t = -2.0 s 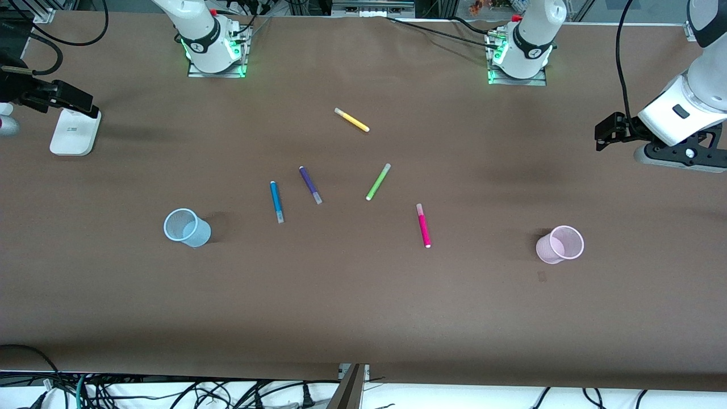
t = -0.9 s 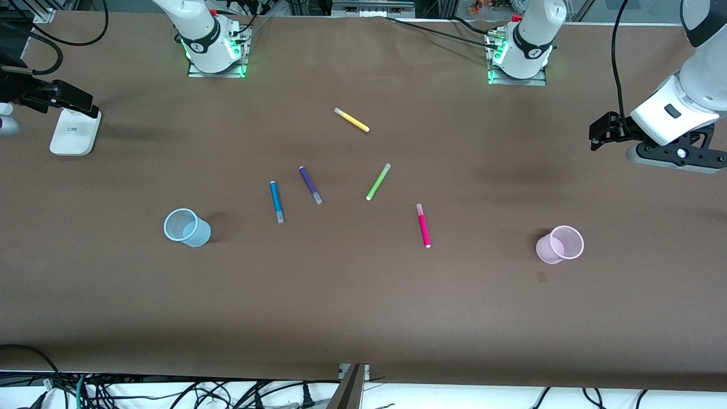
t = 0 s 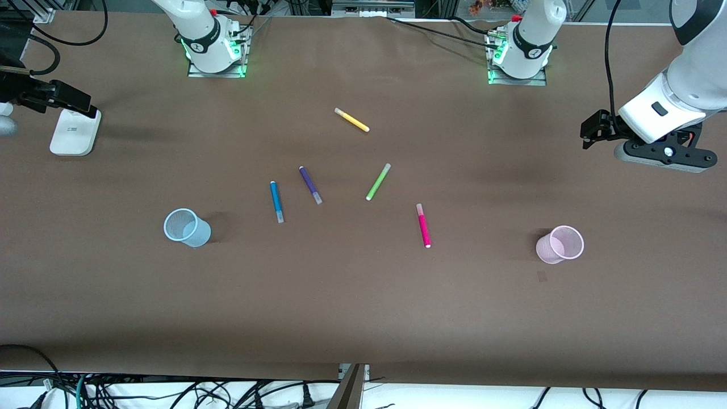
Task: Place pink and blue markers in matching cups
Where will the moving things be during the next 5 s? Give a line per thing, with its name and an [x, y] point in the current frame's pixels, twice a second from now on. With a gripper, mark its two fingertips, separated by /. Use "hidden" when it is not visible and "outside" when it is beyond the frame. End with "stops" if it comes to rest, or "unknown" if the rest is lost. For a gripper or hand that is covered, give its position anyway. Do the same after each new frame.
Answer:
pink marker: [424, 225] [424, 225] [424, 225] [424, 225] [424, 225] [424, 225] [424, 225] [424, 225] [424, 225] [441, 223] [474, 220]
robot's left gripper: [586, 145]/[633, 153] [589, 145]/[636, 153] [589, 145]/[636, 153] [581, 146]/[628, 155] [508, 165]/[548, 171] [436, 204]/[469, 200] [408, 205]/[438, 201] [408, 211]/[437, 209] [411, 210]/[429, 209] [418, 210]/[423, 210] [445, 200]/[451, 200]
robot's right gripper: [47, 109]/[93, 114] [48, 111]/[94, 116] [59, 122]/[104, 126] [110, 150]/[151, 150] [187, 189]/[224, 183] [213, 216]/[248, 209] [237, 223]/[269, 215] [253, 221]/[283, 212] [260, 216]/[289, 208] [263, 216]/[291, 207] [268, 217]/[292, 209]

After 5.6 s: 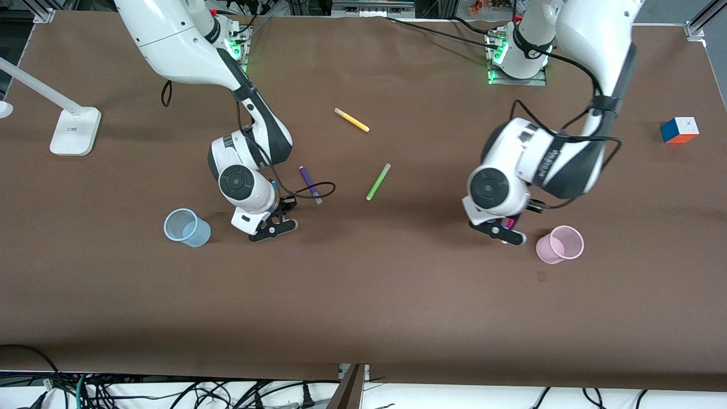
blue marker: [278, 201] hidden hidden [203, 206] [185, 204] [178, 207] [177, 210] [177, 216] [177, 222] [185, 226] [190, 228]
pink marker: [513, 216] hidden hidden hidden hidden [562, 240] stops
robot's left gripper: [518, 200]/[524, 202] [604, 214]/[610, 218] [602, 218]/[607, 223] [589, 212]/[610, 231] [581, 207]/[613, 230] [579, 205]/[616, 213] [617, 172]/[664, 178] [626, 163]/[677, 166] [622, 144]/[669, 147] stops
robot's right gripper: [277, 215]/[283, 213] [269, 223]/[275, 221] [233, 217]/[238, 212] [207, 211]/[210, 205] [196, 209]/[197, 202] [193, 212]/[194, 206] [192, 215]/[192, 208] [193, 220]/[193, 213] [190, 223]/[190, 213] [167, 242]/[174, 207] [146, 234]/[163, 207]

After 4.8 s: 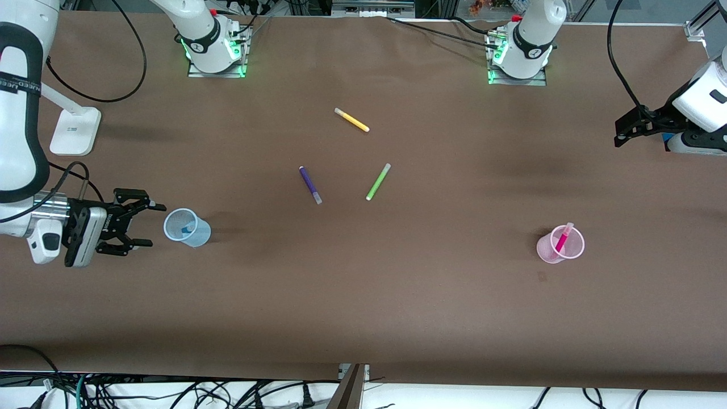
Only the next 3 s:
robot's right gripper: [153, 242]/[165, 210] [143, 217]/[166, 199] [132, 183]/[170, 180] [77, 143]/[121, 146] [41, 113]/[88, 117] stops

